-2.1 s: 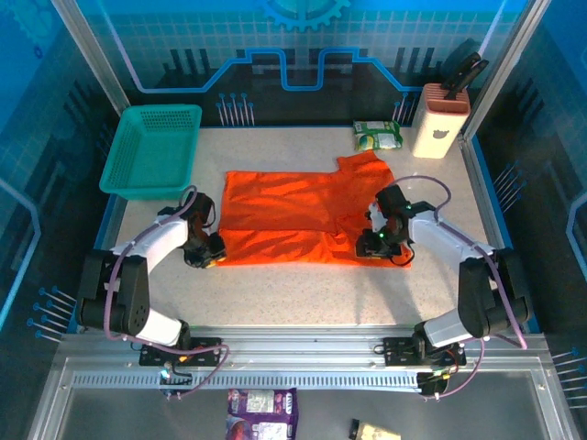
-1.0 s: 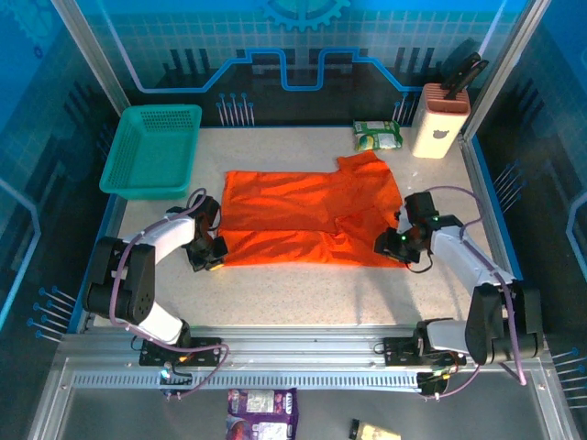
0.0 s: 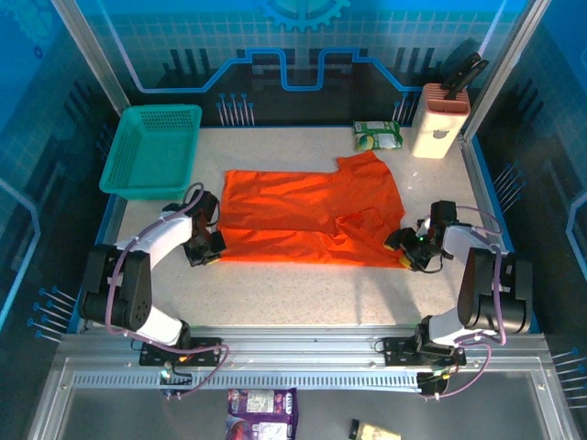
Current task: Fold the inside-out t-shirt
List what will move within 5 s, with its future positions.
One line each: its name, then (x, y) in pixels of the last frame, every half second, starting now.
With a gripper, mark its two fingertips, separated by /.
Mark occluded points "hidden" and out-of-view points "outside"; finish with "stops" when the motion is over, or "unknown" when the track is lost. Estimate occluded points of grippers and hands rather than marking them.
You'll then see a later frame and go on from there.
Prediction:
orange t-shirt: (317, 214) (317, 216) (317, 219) (318, 220) (318, 222) (316, 230) (313, 238) stops
robot's left gripper: (214, 260)/(215, 260) (208, 260)/(209, 260) (208, 268)/(211, 267) (223, 237)/(226, 236) (230, 236)/(231, 236) (219, 252)/(221, 251) (221, 260)/(223, 259) (223, 261)/(227, 258) (219, 207)/(228, 205) (218, 196)/(224, 195) (219, 200)/(225, 200)
robot's right gripper: (387, 247)/(400, 261) (390, 246)/(402, 260) (392, 249)/(405, 263) (372, 233)/(387, 243) (372, 231)/(386, 241) (370, 246)/(385, 256) (375, 256)/(390, 266) (379, 255)/(395, 265) (385, 223)/(402, 229) stops

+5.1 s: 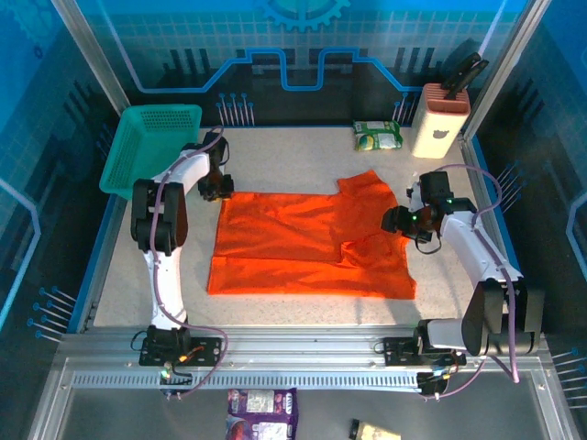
robot's left gripper: (219, 200)/(225, 199) (219, 195)/(225, 194) (223, 197)/(225, 197) (221, 197)/(227, 196) (221, 195)/(227, 194) (222, 191)/(229, 189) (225, 195)/(228, 194) (226, 195)/(227, 194) (227, 194)/(227, 194) (227, 194)/(227, 194) (226, 189)/(226, 189)
robot's right gripper: (385, 226)/(404, 233) (386, 224)/(404, 231) (385, 223)/(403, 230) (382, 209)/(400, 213) (381, 201)/(399, 204) (381, 202)/(399, 205) (381, 202)/(399, 206) (380, 192)/(396, 194) (369, 177)/(379, 175) (369, 176)/(374, 175) (375, 167)/(376, 167)

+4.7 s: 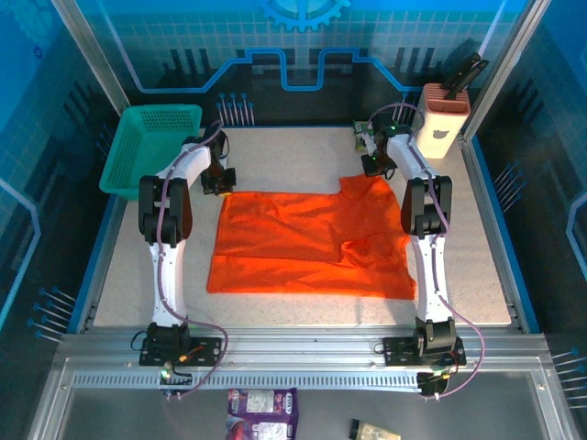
orange t-shirt: (315, 240) (320, 225) (320, 218) (319, 227) (318, 236) stops
robot's left gripper: (227, 194)/(227, 194) (226, 181)/(226, 181) (222, 174)/(223, 174) (221, 201)/(221, 201) (219, 225)/(220, 225) (212, 226)/(220, 222) (232, 234)/(237, 232) (233, 237)/(238, 235) (304, 225)/(309, 224) (350, 239)/(357, 238) (346, 244)/(353, 243)
robot's right gripper: (371, 175)/(372, 175) (379, 151)/(380, 151) (389, 156)/(390, 156) (406, 191)/(407, 191) (399, 231)/(399, 231) (394, 225)/(404, 230) (349, 228)/(357, 230) (357, 238)/(365, 240) (399, 242)/(409, 248) (393, 242)/(399, 253) (391, 247)/(394, 255)

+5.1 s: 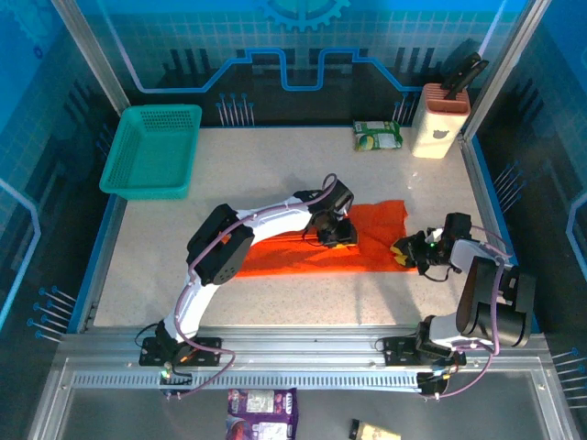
robot's left gripper: (345, 245)/(353, 244) (348, 249)/(355, 247) (349, 251)/(350, 251) (353, 243)/(353, 243) (349, 250)/(349, 250) (343, 253)/(347, 253) (321, 228)/(327, 227) (263, 242)/(267, 240) (263, 239)/(268, 237) (249, 235)/(254, 233) (240, 250)/(243, 249)
robot's right gripper: (392, 248)/(393, 253) (393, 250)/(393, 251) (393, 253)/(393, 254) (397, 255)/(397, 256) (394, 259)/(394, 260) (393, 263)/(398, 270) (379, 234)/(386, 241) (376, 241)/(384, 248) (339, 223)/(347, 227) (333, 241)/(340, 245) (338, 235)/(346, 239)

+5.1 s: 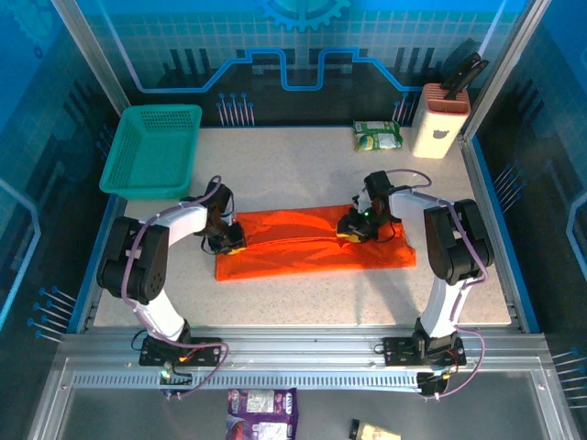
orange t-shirt: (316, 240) (312, 239) (312, 238) (312, 238) (313, 237) (321, 236) (332, 235) (342, 234) (332, 236) (322, 238) (312, 239)
robot's left gripper: (239, 250)/(242, 248) (236, 243)/(240, 242) (237, 242)/(241, 241) (237, 241)/(241, 239) (237, 241)/(241, 239) (237, 241)/(241, 239) (230, 231)/(235, 228) (242, 248)/(244, 247) (247, 250)/(249, 249) stops
robot's right gripper: (339, 235)/(346, 239) (377, 223)/(386, 227) (390, 230)/(401, 232) (391, 237)/(405, 239) (395, 238)/(402, 238) (396, 238)/(397, 238) (416, 233)/(416, 233) (411, 221)/(411, 221) (378, 229)/(379, 229) (343, 227)/(344, 226) (293, 226)/(293, 226)

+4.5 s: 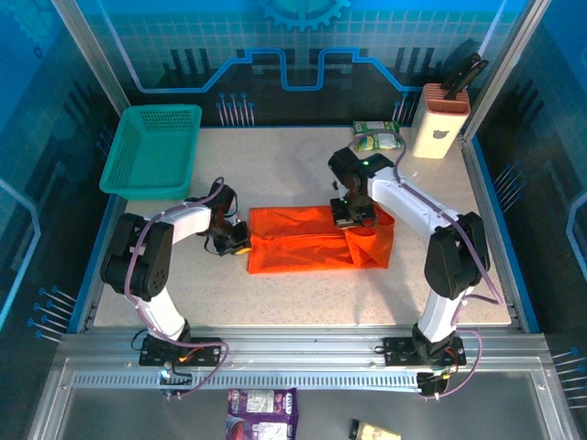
orange t-shirt: (322, 238) (312, 239) (303, 240) (298, 240) (297, 239) (295, 238) (296, 239) (299, 239) (306, 240) (307, 244) (307, 245)
robot's left gripper: (248, 250)/(249, 250) (248, 250)/(249, 250) (248, 250)/(249, 250) (248, 250)/(249, 250) (247, 250)/(251, 248) (232, 238)/(237, 235) (272, 254)/(277, 253) (266, 267)/(270, 266) (261, 232)/(265, 231) (277, 207)/(281, 206) (291, 232)/(295, 232)
robot's right gripper: (344, 227)/(345, 227) (294, 226)/(294, 226) (269, 237)/(269, 237) (265, 235)/(266, 235) (260, 229)/(266, 228) (272, 200)/(284, 200) (290, 217)/(299, 217) (312, 215)/(320, 216) (337, 245)/(346, 246) (328, 259)/(337, 261) (323, 208)/(331, 210)

